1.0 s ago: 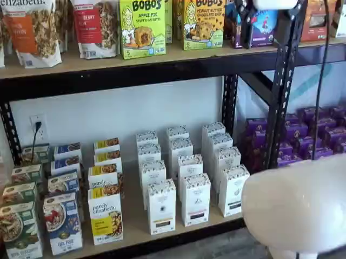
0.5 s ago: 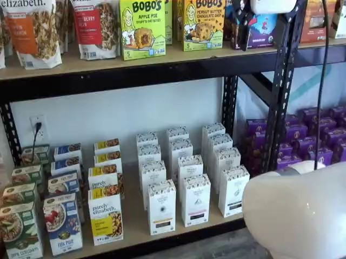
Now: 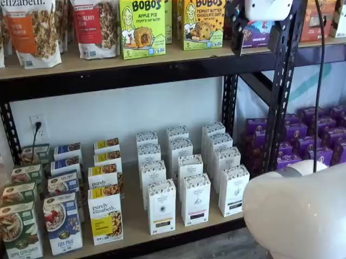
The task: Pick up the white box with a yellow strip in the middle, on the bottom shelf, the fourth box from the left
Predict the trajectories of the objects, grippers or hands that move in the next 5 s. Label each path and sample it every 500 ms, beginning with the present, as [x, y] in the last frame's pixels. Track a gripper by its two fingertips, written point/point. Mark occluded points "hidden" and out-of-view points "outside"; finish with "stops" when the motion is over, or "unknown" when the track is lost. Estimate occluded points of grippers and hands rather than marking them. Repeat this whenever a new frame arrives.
gripper: [237, 51]/[271, 49] [227, 67]/[259, 66] [215, 85]/[247, 83] [206, 103]/[236, 100] [195, 123]/[224, 119] [184, 141]/[211, 137] [175, 154]/[201, 149] [173, 162]/[198, 157] [171, 169]/[195, 164] [171, 173]/[195, 167] [170, 177]/[193, 171]

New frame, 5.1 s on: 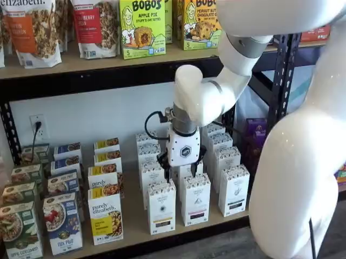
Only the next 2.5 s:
gripper: [169, 177]/[192, 171] [166, 179]/[188, 173] [167, 183]/[189, 177] [164, 184]/[186, 178] [162, 185]/[182, 179] [160, 187]/[180, 182]

